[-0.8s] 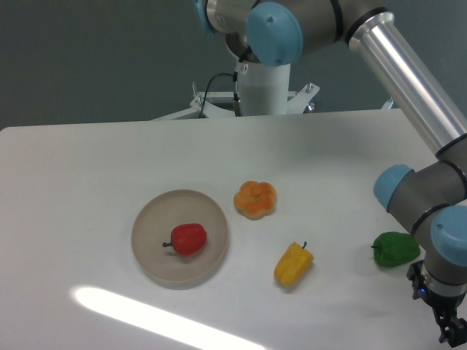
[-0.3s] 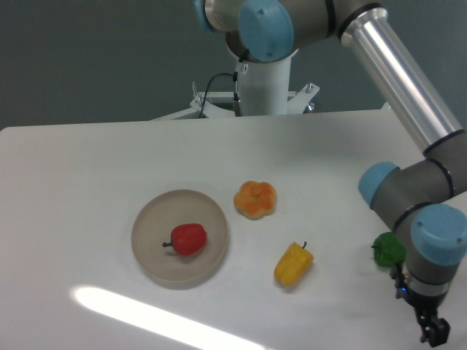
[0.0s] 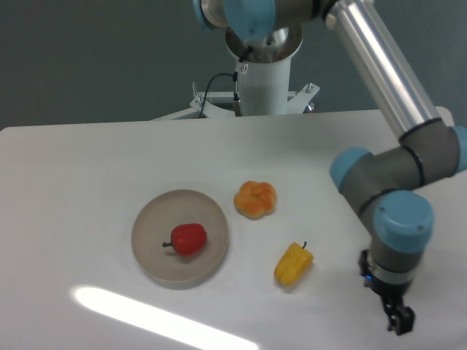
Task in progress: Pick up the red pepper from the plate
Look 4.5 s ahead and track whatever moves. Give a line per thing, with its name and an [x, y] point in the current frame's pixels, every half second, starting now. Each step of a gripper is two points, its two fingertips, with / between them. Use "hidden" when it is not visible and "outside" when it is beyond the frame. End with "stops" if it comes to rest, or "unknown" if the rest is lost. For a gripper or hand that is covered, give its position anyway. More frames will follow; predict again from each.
red pepper: [188, 239] [188, 239] [188, 239] [188, 239] [188, 239] [188, 239] [188, 239] [191, 241] [216, 245] [255, 247]
robot gripper: [404, 331]/[390, 327] [304, 271]/[293, 266] [232, 252]/[221, 244] [220, 249]/[208, 241] [211, 247]/[197, 239] [204, 247]/[189, 239] [200, 251]/[186, 241] [202, 251]/[190, 241] [230, 254]/[216, 245] [273, 256]/[258, 247]

